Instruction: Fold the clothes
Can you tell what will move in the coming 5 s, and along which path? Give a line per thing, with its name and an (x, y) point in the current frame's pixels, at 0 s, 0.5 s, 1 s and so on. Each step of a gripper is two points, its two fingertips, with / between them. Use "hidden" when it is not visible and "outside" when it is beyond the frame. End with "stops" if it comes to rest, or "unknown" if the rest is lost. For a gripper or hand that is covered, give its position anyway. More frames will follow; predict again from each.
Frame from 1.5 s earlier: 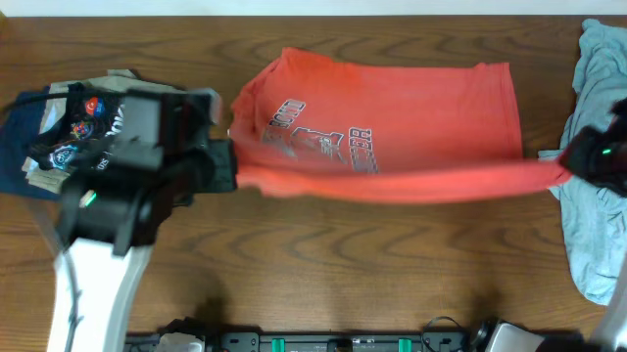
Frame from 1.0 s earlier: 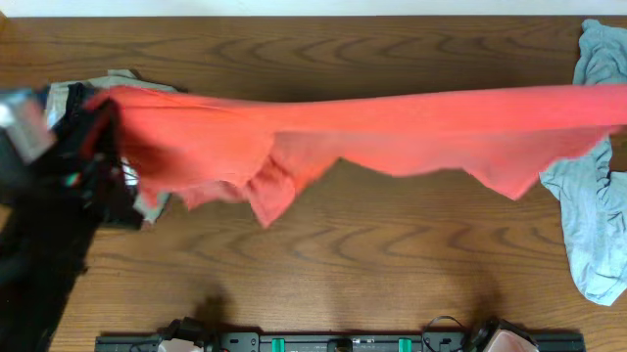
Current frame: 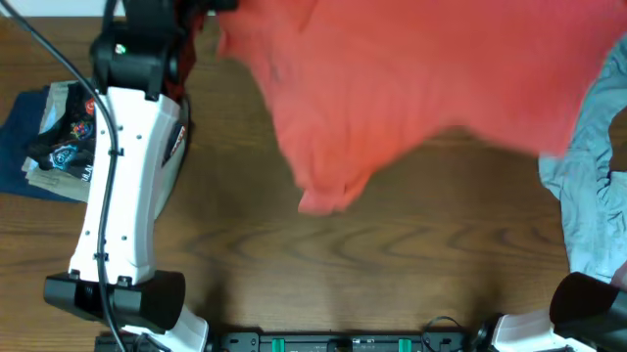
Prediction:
red soccer T-shirt: (407, 64) (394, 96) (382, 129) (377, 153) (377, 162) (376, 144) (374, 137) stops
robot's left gripper: outside outside (225, 143)/(226, 143) (244, 244)/(245, 244) (243, 258)/(245, 258) (242, 194)/(243, 194) (243, 163)/(245, 163) (237, 150)/(255, 145) (229, 182)/(259, 171) (232, 195)/(261, 185) (237, 185)/(260, 177)
robot's right gripper: outside outside (582, 149)/(582, 149) (550, 225)/(550, 225) (555, 247)/(555, 247) (562, 210)/(562, 210) (559, 196)/(559, 196) (551, 154)/(566, 168) (525, 182)/(543, 196) (511, 209)/(526, 222) (513, 210)/(527, 221)

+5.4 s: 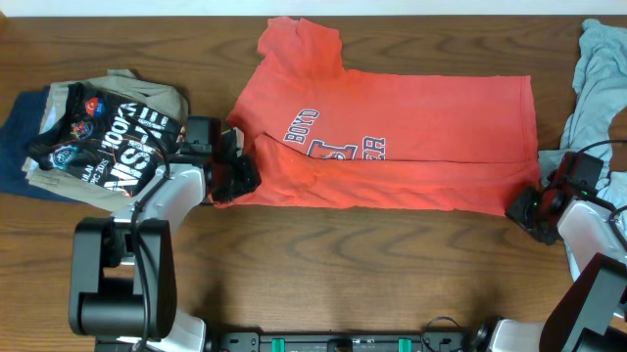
robot's left gripper: (258, 181)/(259, 181) (262, 126)/(263, 125) (242, 148)/(276, 130) (206, 166)/(247, 152) (210, 148)/(245, 141) (224, 153)/(244, 149) (230, 152)/(246, 150) (229, 160)/(244, 157) (232, 162)/(235, 162) (229, 173)/(230, 173) (220, 206)/(221, 206)
robot's right gripper: (513, 210)/(527, 221) (514, 210)/(527, 221) (514, 211)/(527, 222) (513, 211)/(527, 222) (513, 212)/(527, 223) (513, 212)/(527, 223) (513, 212)/(526, 223) (513, 212)/(526, 223) (514, 212)/(526, 223) (513, 212)/(526, 223) (522, 220)/(533, 229)

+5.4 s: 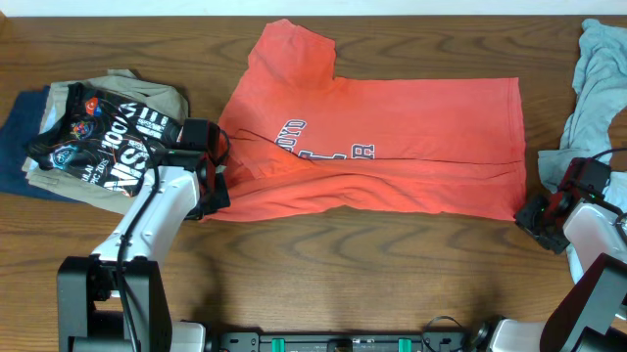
red soccer T-shirt: (362, 139) (356, 142) (352, 145) (352, 145) (352, 148) (353, 155) (353, 159) stops
robot's left gripper: (200, 207)/(201, 206) (187, 218)/(188, 217) (187, 218)/(188, 217) (187, 218)/(188, 218) (187, 218)/(188, 218) (181, 223)/(183, 223) (170, 232)/(187, 227) (196, 188)/(212, 180) (240, 204)/(254, 199) (249, 212)/(262, 208) (249, 210)/(263, 206)
robot's right gripper: (526, 222)/(537, 232) (516, 210)/(533, 225) (507, 210)/(523, 225) (503, 196)/(519, 211) (507, 220)/(508, 221) (524, 233)/(524, 233) (520, 235)/(531, 247) (524, 199)/(538, 213) (510, 199)/(524, 213) (502, 198)/(511, 205) (501, 200)/(501, 200)

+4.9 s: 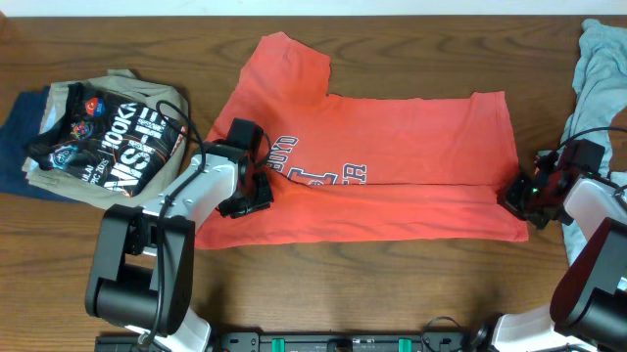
red soccer T-shirt: (354, 160) (354, 160) (354, 160) (354, 160) (354, 160) (356, 162) (361, 167) (366, 171) stops
robot's left gripper: (249, 210)/(263, 206) (249, 209)/(263, 205) (249, 209)/(263, 205) (260, 187)/(273, 185) (316, 194)/(329, 197) (335, 188)/(347, 191) (296, 162)/(310, 163) (247, 176)/(262, 175) (232, 183)/(247, 181) (235, 202)/(249, 200) (235, 208)/(249, 206)
robot's right gripper: (501, 201)/(501, 201) (504, 170)/(505, 171) (494, 176)/(499, 182) (501, 203)/(508, 209) (500, 205)/(507, 211) (500, 206)/(507, 212) (500, 205)/(507, 211) (512, 222)/(523, 230) (522, 214)/(535, 225) (512, 193)/(526, 203) (506, 199)/(521, 208)

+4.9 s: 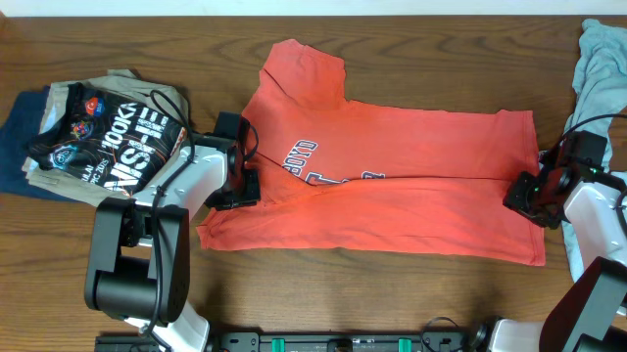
red soccer T-shirt: (369, 173) (369, 174) (368, 175) (365, 178) (356, 186) (344, 195) stops
robot's left gripper: (235, 207)/(249, 205) (236, 217)/(250, 214) (242, 224)/(256, 218) (259, 236)/(270, 228) (231, 256)/(240, 244) (205, 261)/(219, 247) (203, 182)/(244, 168) (210, 108)/(252, 107) (220, 107)/(257, 108) (251, 115)/(252, 116) (243, 105)/(244, 105)
robot's right gripper: (506, 199)/(521, 208) (506, 199)/(521, 208) (506, 199)/(521, 208) (507, 199)/(522, 209) (507, 199)/(522, 209) (498, 197)/(527, 214) (491, 193)/(526, 215) (488, 198)/(523, 220) (486, 198)/(521, 220) (489, 195)/(521, 215) (503, 146)/(531, 161)

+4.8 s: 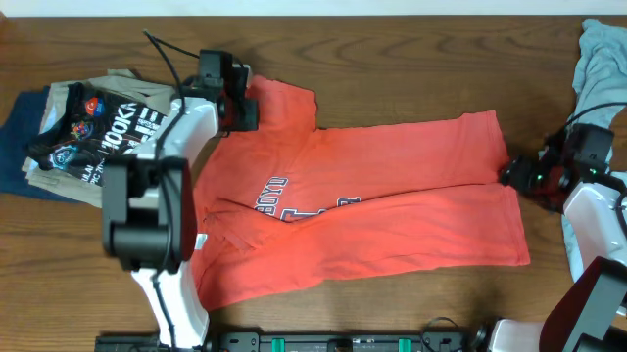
red soccer T-shirt: (341, 198) (343, 199) (343, 199) (343, 200) (343, 203) (346, 217) (345, 233) (346, 238) stops
robot's left gripper: (248, 116)/(249, 116) (242, 120)/(243, 120) (242, 129)/(243, 129) (242, 130)/(243, 130) (233, 131)/(234, 131) (220, 157)/(221, 157) (217, 192)/(218, 192) (215, 214)/(216, 214) (215, 238)/(217, 238) (216, 257)/(218, 257) (215, 271)/(230, 266)
robot's right gripper: (501, 169)/(529, 186) (487, 133)/(516, 145) (473, 115)/(501, 124) (490, 116)/(492, 117) (504, 132)/(504, 132) (528, 155)/(528, 155) (529, 192)/(529, 192) (536, 206)/(537, 207) (534, 213)/(537, 214) (520, 212)/(530, 218) (515, 209)/(533, 219)

